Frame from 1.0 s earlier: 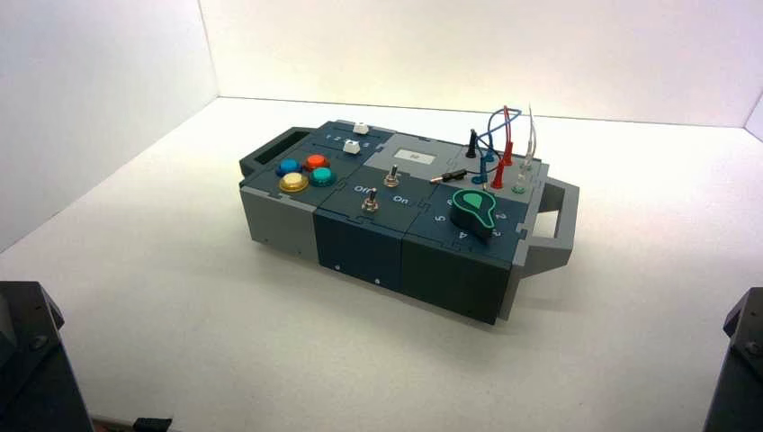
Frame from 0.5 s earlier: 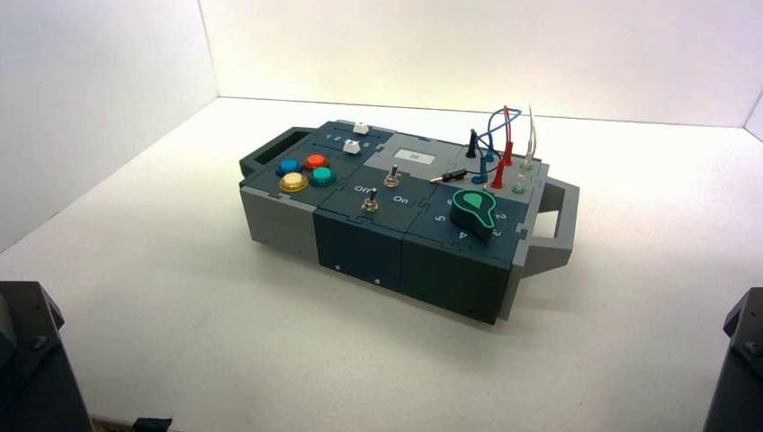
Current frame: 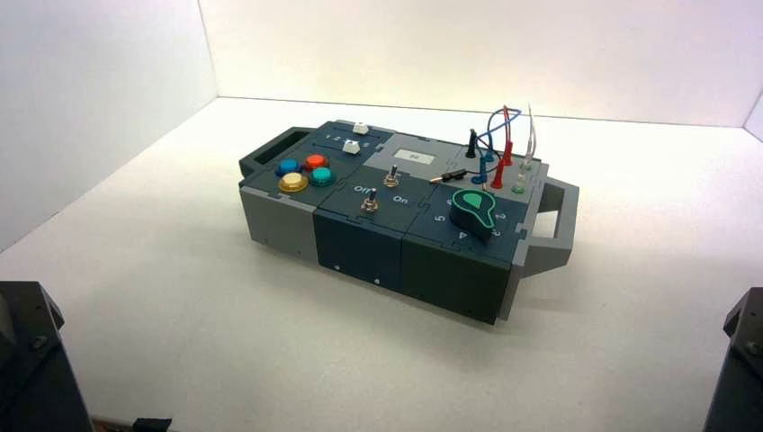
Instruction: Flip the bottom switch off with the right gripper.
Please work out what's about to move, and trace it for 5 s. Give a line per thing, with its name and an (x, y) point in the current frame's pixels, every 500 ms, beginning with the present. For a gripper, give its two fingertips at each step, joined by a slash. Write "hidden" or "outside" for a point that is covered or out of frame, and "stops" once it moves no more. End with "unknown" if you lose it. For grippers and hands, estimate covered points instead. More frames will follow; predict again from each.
robot's left gripper: outside (174, 26)/(232, 39) (193, 64)/(245, 80) (204, 97)/(258, 115) (229, 125)/(286, 141) (222, 127)/(274, 143) (238, 136)/(288, 148) (251, 148)/(276, 155) stops
robot's right gripper: outside outside outside outside outside outside outside outside outside/(516, 13) (489, 78)/(490, 78) (399, 125)/(400, 125)

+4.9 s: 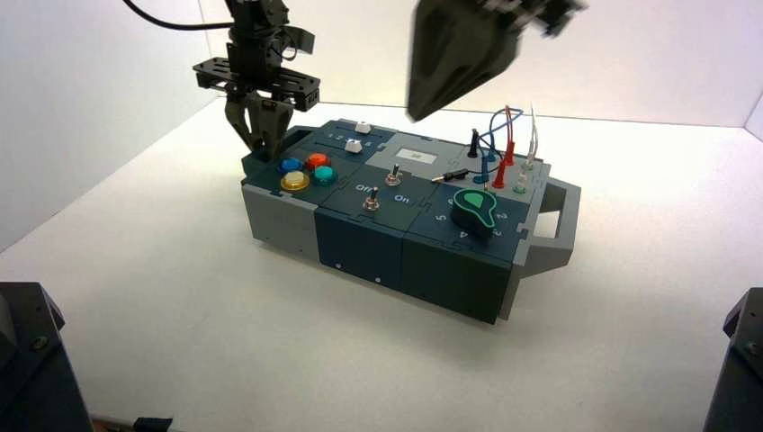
robot's right gripper: (412, 115)/(413, 115) (394, 171)/(395, 171) (387, 194)/(387, 194) (385, 197)/(386, 197) (378, 199)/(379, 199) (382, 199)/(382, 198) (380, 194)/(381, 194) (384, 197)/(384, 197) (382, 198)/(383, 197) (374, 205)/(374, 205) (375, 206)/(375, 206)

